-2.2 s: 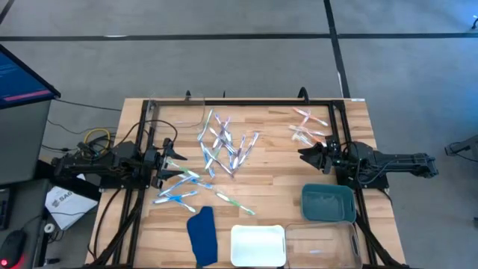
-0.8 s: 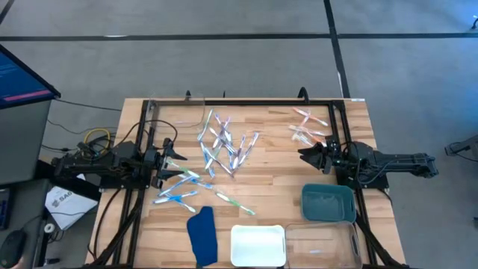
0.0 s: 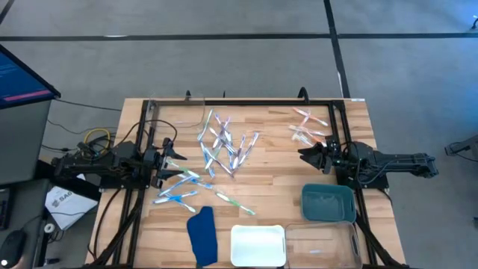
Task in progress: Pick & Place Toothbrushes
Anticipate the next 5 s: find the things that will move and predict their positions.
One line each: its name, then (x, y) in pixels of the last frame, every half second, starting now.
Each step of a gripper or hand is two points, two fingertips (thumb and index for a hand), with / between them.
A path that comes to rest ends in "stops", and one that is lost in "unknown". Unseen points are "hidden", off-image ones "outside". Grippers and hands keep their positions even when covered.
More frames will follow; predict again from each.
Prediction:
robot's left gripper: (187, 160)/(184, 172) (187, 160)/(184, 172) (186, 157)/(182, 169) (216, 160)/(213, 171) (216, 162)/(214, 172) (218, 163)/(215, 173) (214, 154)/(211, 166) (209, 144)/(207, 157) stops
robot's right gripper: (300, 156)/(298, 151) (300, 156)/(298, 151) (300, 156)/(298, 151) (300, 156)/(298, 151) (300, 156)/(298, 151) (300, 156)/(298, 151) (300, 155)/(298, 152) (321, 116)/(319, 117) (324, 115)/(323, 110) (303, 121)/(305, 113) (296, 126)/(300, 117)

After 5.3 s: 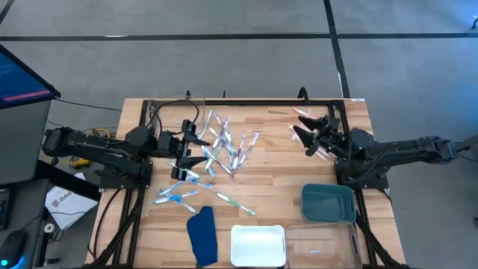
robot's right gripper: (294, 126)/(298, 117) (295, 118)/(302, 113) (298, 116)/(306, 114) (303, 114)/(312, 113) (308, 114)/(318, 114) (305, 120)/(316, 120) (304, 121)/(316, 119) (305, 116)/(316, 113) (309, 118)/(319, 113) (312, 122)/(322, 116) (314, 124)/(324, 118)

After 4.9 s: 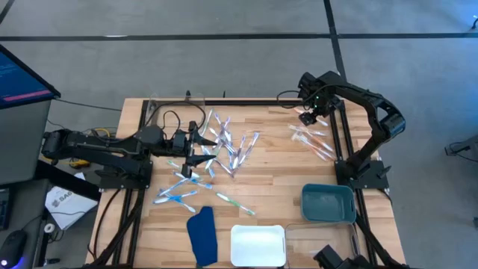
robot's right gripper: (313, 124)/(323, 118) (312, 127)/(321, 120) (311, 118)/(314, 116) (301, 124)/(301, 124) (309, 117)/(309, 117) (305, 110)/(305, 110) (316, 116)/(316, 116) (312, 115)/(312, 115) (309, 114)/(309, 114) (314, 120)/(314, 120) (304, 116)/(304, 116)

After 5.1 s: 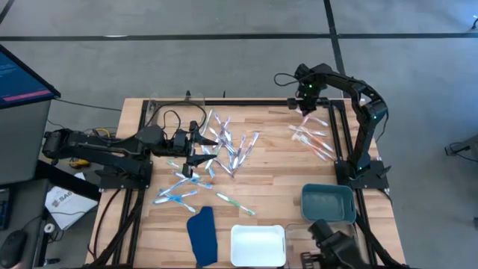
robot's left gripper: (219, 145)/(217, 156) (219, 145)/(217, 156) (219, 145)/(217, 156) (219, 145)/(217, 156) (219, 145)/(217, 156) (219, 145)/(217, 156) (220, 145)/(219, 156) (236, 141)/(237, 151) (265, 136)/(265, 145) (271, 115)/(271, 121) (272, 136)/(272, 136)
robot's right gripper: (304, 115)/(304, 115) (310, 118)/(310, 118) (306, 116)/(306, 116) (306, 116)/(306, 116) (304, 116)/(304, 116) (300, 104)/(300, 104) (301, 113)/(301, 113) (307, 112)/(307, 112) (302, 112)/(302, 112) (295, 117)/(295, 117) (308, 113)/(308, 113)

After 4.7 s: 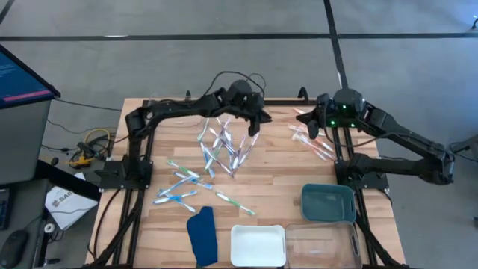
hand on the right: outside outside outside outside (316, 255)/(331, 256) (317, 253)/(332, 255) (320, 251)/(336, 254) (325, 250)/(340, 253) stops
robot's left gripper: (271, 120)/(271, 122) (271, 152)/(271, 152) (256, 171)/(256, 171) (234, 164)/(234, 164) (227, 162)/(227, 162) stops
robot's right gripper: (297, 117)/(297, 117) (304, 117)/(304, 117) (301, 105)/(301, 105) (301, 112)/(301, 112) (294, 102)/(294, 102) (290, 97)/(290, 97) (305, 111)/(305, 111) (307, 113)/(307, 113) (310, 115)/(310, 115) (311, 118)/(311, 118) (306, 114)/(306, 114)

